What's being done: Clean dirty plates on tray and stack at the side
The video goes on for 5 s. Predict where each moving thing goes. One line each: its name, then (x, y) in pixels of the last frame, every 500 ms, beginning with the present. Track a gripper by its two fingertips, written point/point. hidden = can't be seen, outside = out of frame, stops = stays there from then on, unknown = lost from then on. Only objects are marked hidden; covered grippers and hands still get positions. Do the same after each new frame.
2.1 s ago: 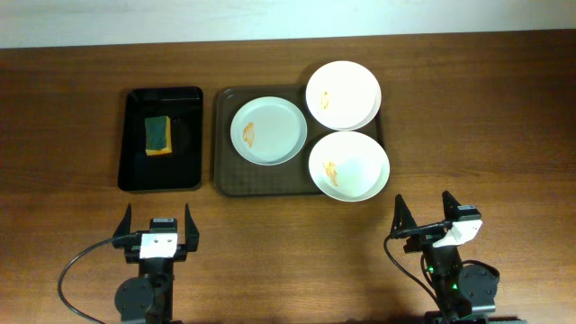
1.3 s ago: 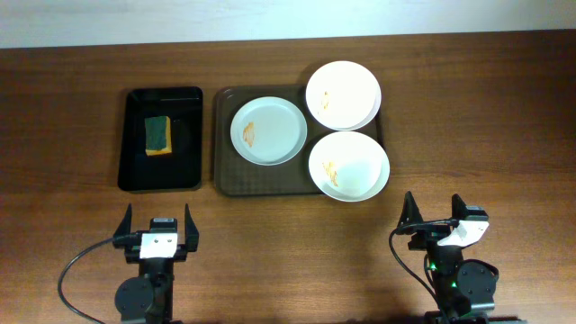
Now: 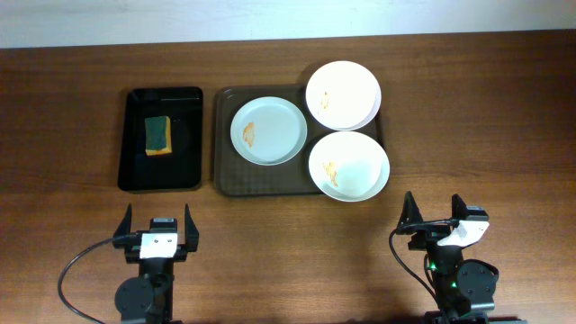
robot's left gripper: (133, 206)/(183, 207) (133, 206)/(183, 207) (135, 205)/(186, 207) (149, 200)/(199, 207) (146, 177)/(200, 190) (152, 124)/(201, 141) (158, 114)/(202, 124) (156, 108)/(201, 118) (132, 103)/(181, 106) stops
robot's right gripper: (409, 193)/(452, 196) (409, 193)/(452, 196) (409, 194)/(452, 196) (404, 194)/(447, 193) (406, 187)/(452, 180) (386, 152)/(429, 142) (358, 123)/(398, 117) (317, 99)/(351, 97) (284, 120)/(307, 120) (291, 129)/(309, 129) (296, 124)/(308, 125)

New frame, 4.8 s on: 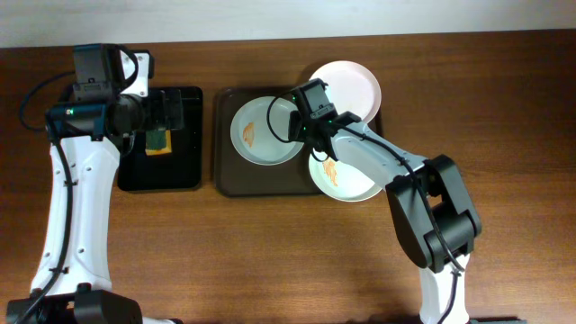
green and yellow sponge: (158, 136) (158, 136) (158, 136) (158, 136) (158, 136) (160, 137) (172, 132) (198, 115) (225, 126) (242, 136) (247, 144)
pale blue plate: (268, 131) (268, 131) (265, 131) (263, 131) (263, 131) (262, 131) (258, 134) (258, 137) stops
robot's left gripper: (132, 108)/(179, 107) (130, 105)/(178, 104) (137, 121)/(176, 117) (148, 126)/(171, 125) (152, 142)/(167, 141) (158, 142)/(159, 142) (165, 140)/(166, 140) (199, 121)/(200, 121) (249, 118)/(249, 118) (237, 142)/(237, 142) (257, 140)/(257, 140)
robot's right gripper: (296, 124)/(310, 125) (298, 128)/(305, 128) (299, 130)/(299, 130) (299, 130)/(299, 130) (299, 130)/(299, 130) (299, 130)/(299, 130) (298, 130)/(298, 130) (295, 134)/(295, 134) stops

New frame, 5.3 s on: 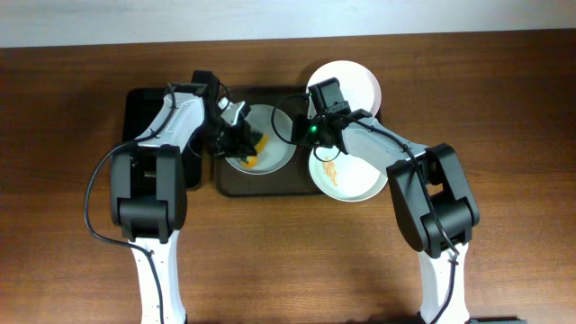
green and yellow sponge: (252, 149) (235, 128) (248, 147) (243, 124) (243, 140) (248, 149) (239, 139) (239, 160) (260, 162) (256, 149) (252, 136)
robot's left gripper: (256, 154)/(257, 154) (232, 131)/(232, 131) (254, 153)/(254, 153) (240, 128)/(241, 128) (245, 148)/(246, 148) (250, 156)/(250, 156) (238, 138)/(238, 138) (238, 174)/(238, 174) (267, 172)/(267, 172) (255, 128)/(255, 128) (263, 154)/(263, 154)

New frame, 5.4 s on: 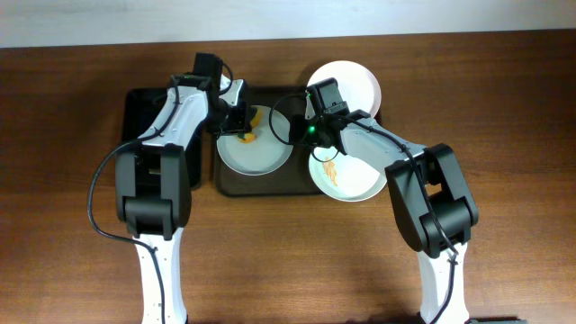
green and yellow sponge: (248, 125) (258, 140) (251, 127) (241, 151) (240, 150) (241, 138) (240, 129) (223, 112) (214, 100) stops
pale blue plate: (255, 140) (255, 140) (255, 140) (256, 146) (256, 146) (255, 144) (253, 142) (257, 142) (267, 145) (279, 136) (291, 119)
robot's left gripper: (251, 132)/(251, 132) (251, 154)/(251, 154) (264, 132)/(264, 132) (235, 167)/(235, 167) (258, 140)/(259, 140) (245, 136)/(245, 136) (244, 137)/(244, 137) (229, 112)/(229, 112) (218, 103)/(219, 103) stops
robot's right gripper: (291, 134)/(292, 134) (291, 134)/(292, 134) (291, 134)/(292, 134) (291, 134)/(291, 135) (292, 134)/(292, 134) (285, 141)/(292, 142) (289, 143)/(289, 143) (288, 143)/(288, 143) (307, 131)/(307, 131) (313, 129)/(313, 129) (318, 117)/(318, 117)

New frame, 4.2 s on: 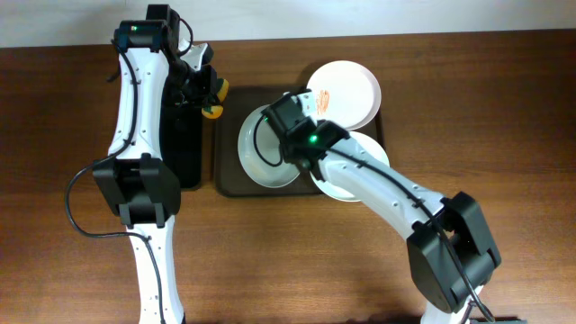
green and yellow sponge: (214, 98) (215, 99) (215, 99) (217, 99) (226, 100) (231, 100) stops
pale blue plate: (272, 147) (284, 129) (292, 117) (292, 123) (382, 126) (444, 133) (442, 142) stops
greenish-white plate: (349, 166) (349, 166) (349, 166) (349, 166) (349, 166) (349, 166) (349, 166) (349, 166) (346, 166) (329, 167) (296, 155)
robot's left gripper: (218, 103)/(219, 103) (218, 103)/(219, 103) (221, 104)/(221, 104) (222, 104)/(222, 104) (235, 105)/(235, 105) stops
robot's right gripper: (308, 135)/(308, 135) (316, 124)/(316, 124) (317, 116)/(318, 116) (324, 120)/(325, 120) (428, 122)/(429, 122) (487, 151)/(487, 152) (472, 163)/(476, 166) (451, 128)/(467, 139) (376, 183)/(388, 186) (383, 189)/(384, 189) (329, 146)/(329, 146)

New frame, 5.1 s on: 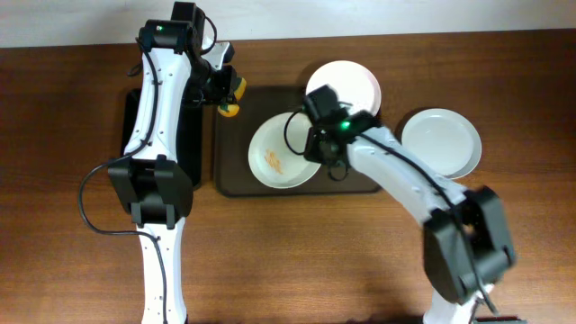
green and yellow sponge: (231, 97) (231, 96) (231, 95) (231, 95) (245, 110) (260, 129) (269, 145) (259, 134) (254, 151) (252, 135) (243, 145)
greenish-white plate: (287, 150) (282, 152) (282, 152) (279, 150) (278, 146) (277, 144) (277, 144) (277, 145) (274, 147) (274, 145) (269, 151)
robot's left gripper: (235, 101)/(235, 101) (235, 101)/(235, 101) (235, 99)/(235, 99) (235, 99)/(235, 99) (241, 108)/(241, 108) (262, 153)/(262, 153) (274, 166)/(275, 166) (254, 139)/(254, 139) (267, 164)/(267, 164) (268, 131)/(268, 131) (237, 158)/(237, 158)
robot's right gripper: (325, 151)/(325, 151) (304, 157)/(323, 160) (323, 145)/(341, 147) (312, 149)/(319, 149) (314, 147)/(314, 147) (314, 146)/(314, 146) (314, 146)/(314, 146) (314, 146)/(314, 146) (311, 146)/(311, 146) (311, 146)/(312, 146) (304, 149)/(304, 149)

